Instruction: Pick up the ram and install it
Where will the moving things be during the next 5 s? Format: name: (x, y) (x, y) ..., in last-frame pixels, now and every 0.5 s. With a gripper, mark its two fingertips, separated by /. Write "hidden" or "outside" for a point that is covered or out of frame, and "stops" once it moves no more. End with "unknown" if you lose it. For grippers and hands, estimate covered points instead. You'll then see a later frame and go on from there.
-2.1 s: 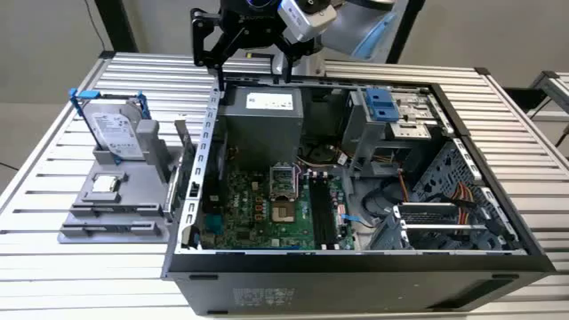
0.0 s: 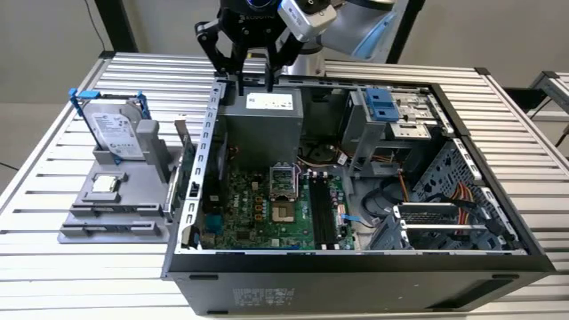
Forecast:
gripper: (255, 90)/(255, 90) (255, 90)/(255, 90) (255, 90)/(255, 90) (255, 91)/(255, 91) (250, 91)/(250, 91) (247, 91)/(247, 91) (244, 91)/(244, 91) (243, 91)/(243, 91) (242, 91)/(242, 91) (240, 92)/(240, 92) (237, 92)/(237, 92)

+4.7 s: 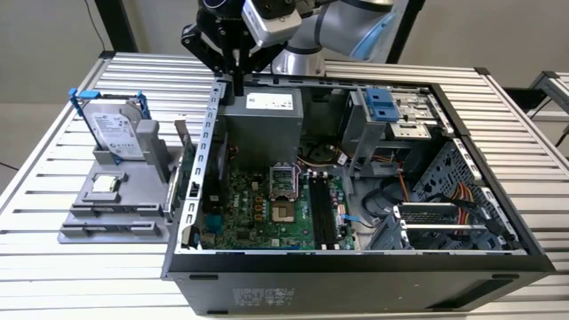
gripper: (239, 92)/(239, 92) (236, 93)/(236, 93) (232, 94)/(232, 94) (227, 94)/(227, 94) (223, 94)/(223, 94) (219, 94)/(219, 94) (216, 94)/(216, 94) (212, 94)/(212, 94) (208, 94)/(208, 94) (204, 94)/(204, 94) (201, 94)/(201, 94)

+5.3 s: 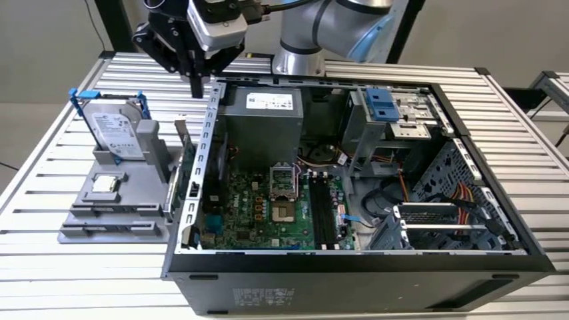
gripper: (198, 93)/(198, 93) (195, 93)/(195, 93) (191, 93)/(191, 93) (187, 93)/(187, 93) (184, 93)/(184, 93) (180, 93)/(180, 93) (176, 93)/(176, 93) (172, 92)/(172, 92) (168, 92)/(168, 92) (163, 92)/(163, 92) (159, 92)/(159, 92)

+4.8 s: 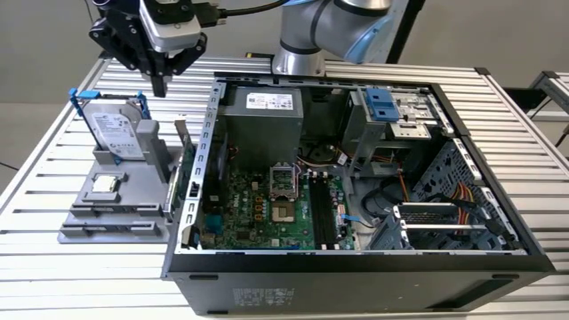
gripper: (161, 92)/(161, 92) (157, 92)/(157, 92) (153, 92)/(153, 92) (149, 92)/(149, 92) (153, 93)/(153, 93) (144, 92)/(144, 92) (129, 92)/(129, 92) (124, 92)/(124, 92) (121, 92)/(121, 92) (113, 92)/(113, 92) (105, 92)/(105, 92)

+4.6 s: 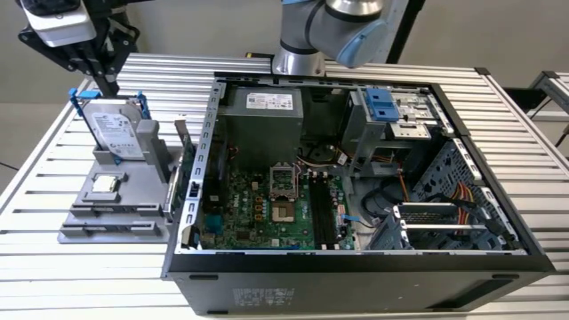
gripper: (111, 92)/(111, 92) (104, 92)/(104, 92) (96, 92)/(96, 92) (88, 92)/(88, 92) (86, 92)/(86, 92) (85, 92)/(85, 92) (85, 92)/(85, 92) (85, 92)/(85, 92) (84, 94)/(84, 94) (82, 96)/(82, 96) (80, 99)/(80, 99)

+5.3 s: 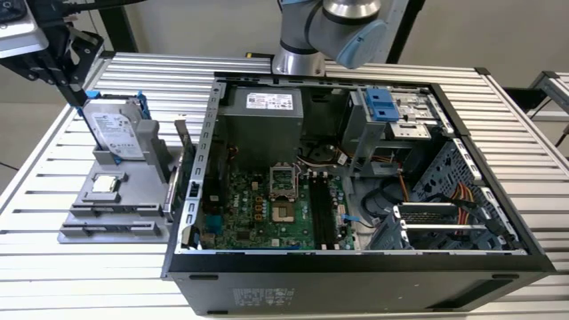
gripper: (79, 101)/(79, 101) (77, 104)/(77, 104) (76, 106)/(76, 106) (75, 107)/(75, 107) (74, 109)/(74, 109) (74, 110)/(74, 110) (74, 111)/(74, 111) stops

